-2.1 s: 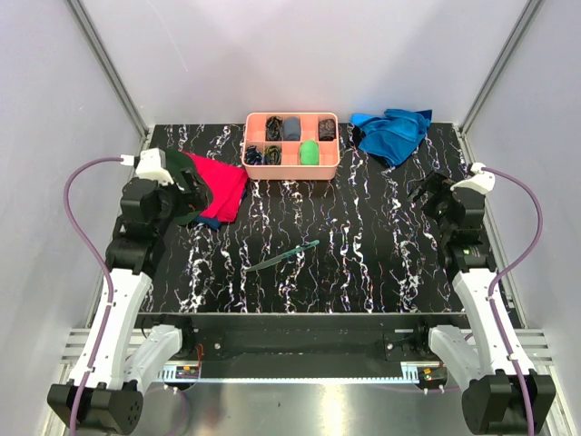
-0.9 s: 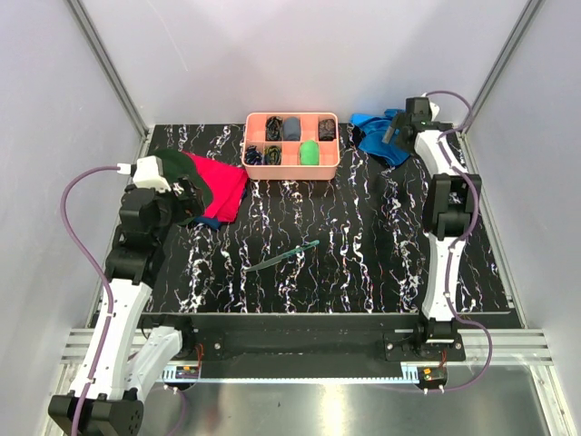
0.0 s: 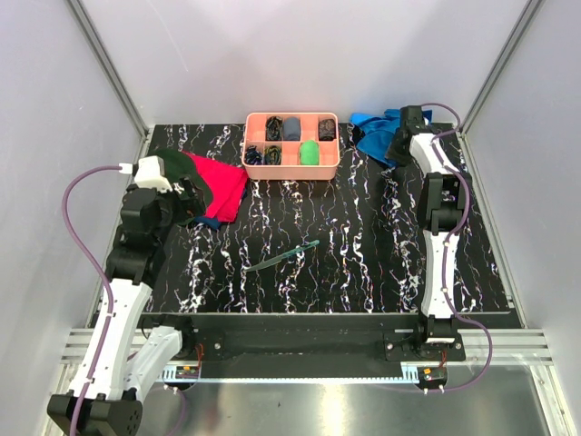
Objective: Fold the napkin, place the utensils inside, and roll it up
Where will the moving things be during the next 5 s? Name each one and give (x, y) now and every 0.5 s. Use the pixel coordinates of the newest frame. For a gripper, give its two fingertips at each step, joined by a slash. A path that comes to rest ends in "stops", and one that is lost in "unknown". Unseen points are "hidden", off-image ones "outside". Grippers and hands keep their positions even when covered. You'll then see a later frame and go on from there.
blue napkin: (390, 135) (389, 136) (384, 189) (389, 198) stops
left gripper: (202, 210)/(189, 179) (202, 213)/(190, 182) (210, 210)/(198, 180) (211, 211)/(199, 181) (211, 211)/(199, 181) (211, 211)/(199, 181) (220, 212)/(209, 182) (249, 208)/(239, 179) (234, 207)/(226, 177) (228, 216)/(222, 184) (228, 216)/(223, 185)
right gripper: (389, 159)/(402, 166) (395, 163)/(400, 166) (402, 220)/(407, 224) (363, 212)/(389, 216) (351, 225)/(373, 227) (354, 219)/(374, 221) (384, 198)/(403, 202) (400, 199)/(423, 207) (369, 215)/(395, 221) (365, 213)/(384, 219) (370, 201)/(380, 205)

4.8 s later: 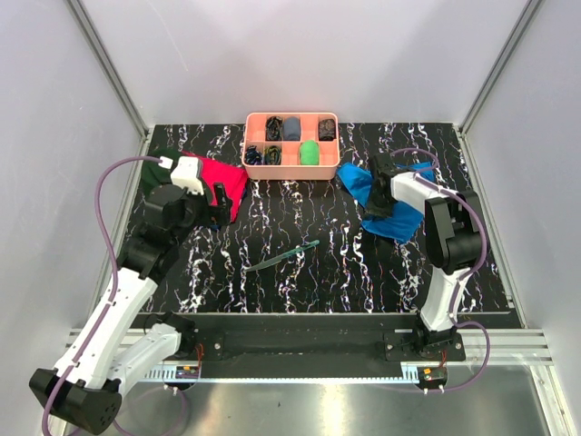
blue napkin: (389, 197) (384, 190) (385, 185) (383, 190) (373, 206) (369, 213) stops
left gripper: (228, 216)/(222, 184) (229, 217)/(225, 186) (280, 219)/(275, 191) (320, 223)/(312, 194) (318, 243)/(310, 214) (304, 255)/(297, 224) (305, 262)/(298, 230) (323, 285)/(325, 253) (333, 285)/(340, 260) (337, 280)/(343, 263) (338, 272)/(342, 266)
right gripper: (370, 214)/(380, 218) (370, 178)/(379, 182) (396, 207)/(403, 210) (389, 242)/(395, 245) (356, 243)/(368, 248) (353, 188)/(376, 197) (363, 176)/(383, 179) (392, 190)/(411, 197) (398, 212)/(417, 221) (398, 218)/(416, 225) (396, 220)/(414, 226)

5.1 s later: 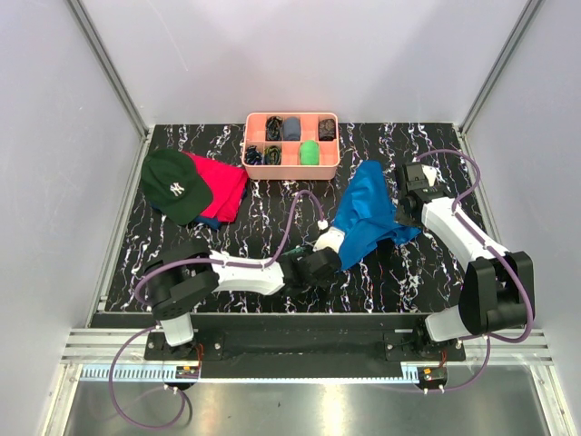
blue napkin: (369, 217) (361, 218) (336, 227) (335, 227) (335, 227) (335, 228) (335, 228) (337, 230) (348, 188) (354, 189) (361, 215)
teal knife: (282, 256) hidden (292, 257) stops
left gripper: (339, 271)/(341, 267) (305, 255)/(307, 252) (263, 232)/(264, 228) (262, 233)/(263, 229) (261, 235)/(262, 231) (261, 236)/(261, 232) (261, 236)/(261, 232) (261, 235)/(261, 231) (257, 191)/(258, 185) (246, 163)/(246, 158) (269, 126)/(269, 120)
right gripper: (396, 220)/(414, 226) (385, 220)/(406, 227) (373, 218)/(397, 227) (368, 197)/(391, 207) (354, 189)/(379, 191) (339, 187)/(367, 188) (348, 185)/(368, 186) (356, 190)/(364, 190) (408, 143)/(412, 146) (492, 131)/(494, 136) (457, 121)/(461, 125)

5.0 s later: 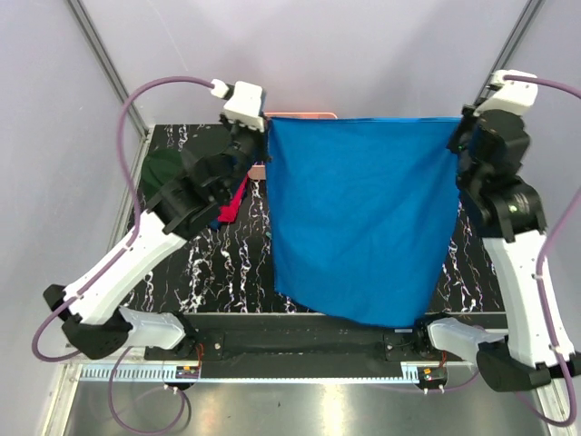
blue napkin: (361, 216) (386, 160) (408, 169) (395, 198) (415, 225) (415, 225) (414, 225) (406, 218) stops
left gripper: (270, 124)/(270, 119) (274, 124)/(274, 119) (285, 110)/(284, 105) (330, 105)/(331, 97) (336, 139)/(343, 110) (319, 120)/(310, 92) (278, 186)/(278, 154) (259, 208)/(259, 177) (258, 218)/(260, 186) (261, 224)/(265, 194) (261, 224)/(265, 194)
right gripper: (456, 121)/(459, 124) (516, 124)/(520, 128) (552, 116)/(556, 120) (465, 114)/(471, 116) (432, 135)/(455, 140) (416, 174)/(440, 187) (407, 209)/(438, 230) (396, 187)/(426, 207) (447, 221)/(471, 245) (465, 248)/(480, 264) (470, 253)/(478, 263)

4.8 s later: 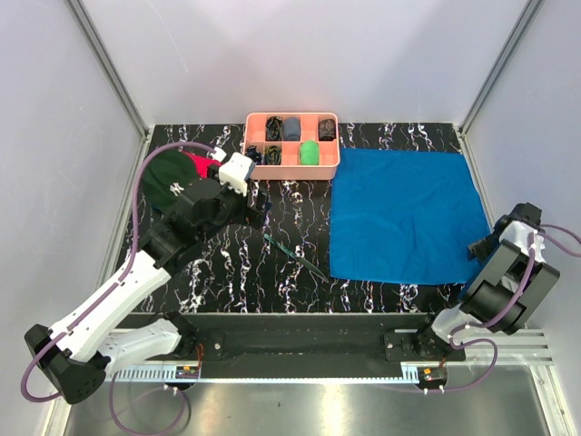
blue napkin: (405, 217) (408, 220) (414, 224) (418, 228) (418, 228) (418, 228) (418, 228) (418, 228) (417, 230) (409, 239) (409, 239)
left gripper: (261, 224)/(265, 194) (261, 224)/(265, 194) (261, 224)/(265, 194) (262, 224)/(266, 194) (258, 218)/(260, 186) (256, 215)/(258, 183) stops
right gripper: (469, 252)/(478, 263) (472, 255)/(477, 263) (470, 235)/(482, 251) (444, 219)/(466, 239) (373, 258)/(400, 267) (348, 286)/(374, 287) (346, 292)/(369, 291) (349, 295)/(363, 294) (348, 297)/(356, 296) (321, 295)/(330, 293) (314, 300)/(334, 292)

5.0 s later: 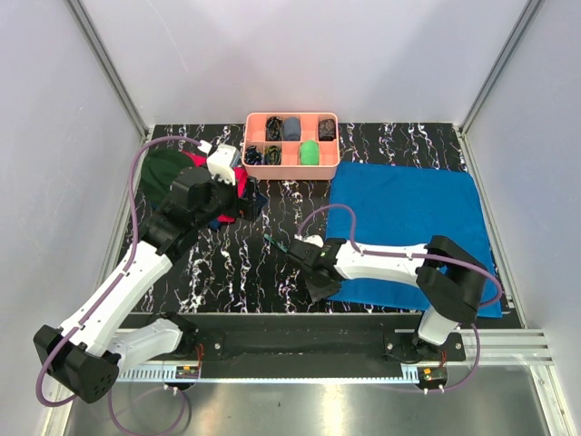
blue napkin: (409, 239) (409, 239) (409, 239) (409, 240) (409, 242) (412, 242) (417, 238) (422, 234) (430, 228) (435, 225) (439, 222)
right gripper: (314, 300)/(334, 292) (313, 300)/(336, 291) (313, 299)/(335, 291) (318, 298)/(330, 295) (322, 298)/(329, 297) (348, 286)/(355, 285) (371, 256)/(377, 255) (394, 230)/(401, 229) (419, 207)/(425, 206) (436, 190)/(442, 191) (449, 177)/(454, 178)

